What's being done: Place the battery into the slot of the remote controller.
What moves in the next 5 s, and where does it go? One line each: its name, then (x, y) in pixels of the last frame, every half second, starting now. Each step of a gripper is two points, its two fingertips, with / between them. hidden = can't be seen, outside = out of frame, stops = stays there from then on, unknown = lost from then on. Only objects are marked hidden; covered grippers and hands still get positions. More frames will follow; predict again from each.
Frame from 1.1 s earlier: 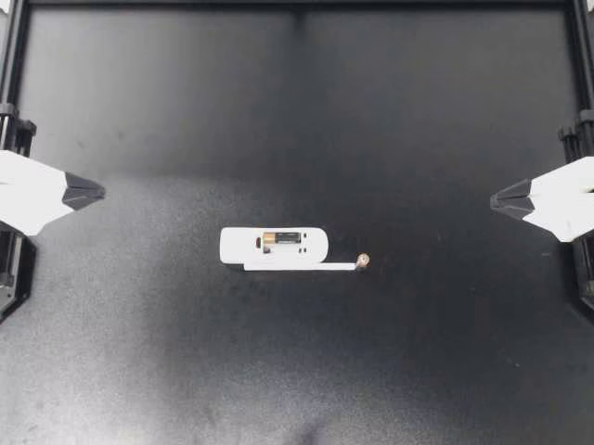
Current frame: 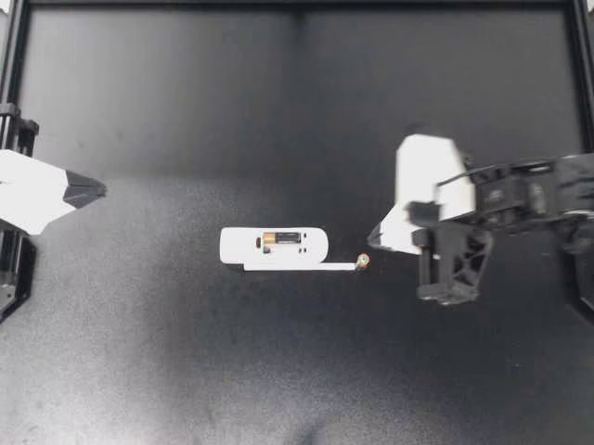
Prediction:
black and copper battery: (362, 262) (362, 262) (362, 262) (362, 262) (362, 262) (353, 259) (332, 251) (311, 243) (297, 239) (296, 242) (291, 245)
robot's left gripper: (89, 188)/(89, 188) (90, 190)/(90, 190) (91, 191)/(91, 191) (93, 193)/(93, 193) (93, 194)/(93, 194) (95, 196)/(95, 196) (166, 218)/(166, 218) (195, 233)/(195, 233) (217, 244)/(217, 244) stops
robot's right gripper: (383, 238)/(383, 238) (374, 262)/(375, 225) (368, 270)/(370, 231) (366, 275)/(368, 237) (367, 272)/(368, 245) (367, 271)/(367, 258) (344, 250)/(345, 237) (323, 242)/(324, 229) (319, 245)/(320, 233) (316, 247)/(317, 235) (310, 250)/(311, 238)

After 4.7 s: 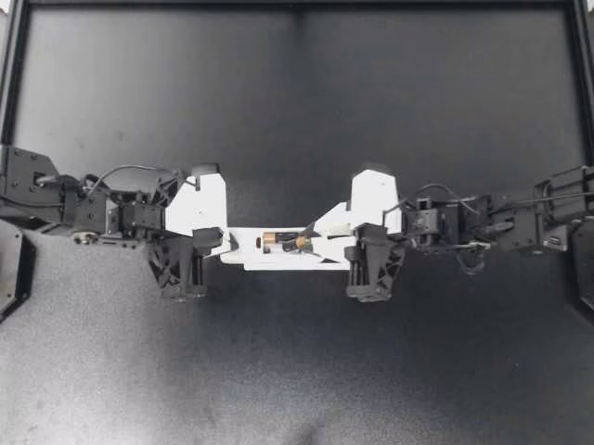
black and copper battery: (294, 244) (289, 247) (286, 248) stops
robot's left gripper: (219, 248)/(219, 248) (219, 248)/(219, 248) (218, 248)/(218, 248) (218, 248)/(218, 248) (218, 248)/(218, 248) (217, 248)/(217, 248) (217, 248)/(217, 248) (216, 249)/(216, 249) (216, 249)/(216, 249) (237, 241)/(237, 241) (270, 241)/(270, 241)
robot's right gripper: (314, 249)/(314, 237) (309, 252)/(309, 240) (307, 254)/(307, 242) (304, 264)/(306, 231) (305, 239)/(317, 215) (327, 233)/(332, 233) (318, 242)/(320, 241) (312, 245)/(314, 245) (308, 249)/(311, 249) (326, 242)/(328, 240) (344, 236)/(346, 234)

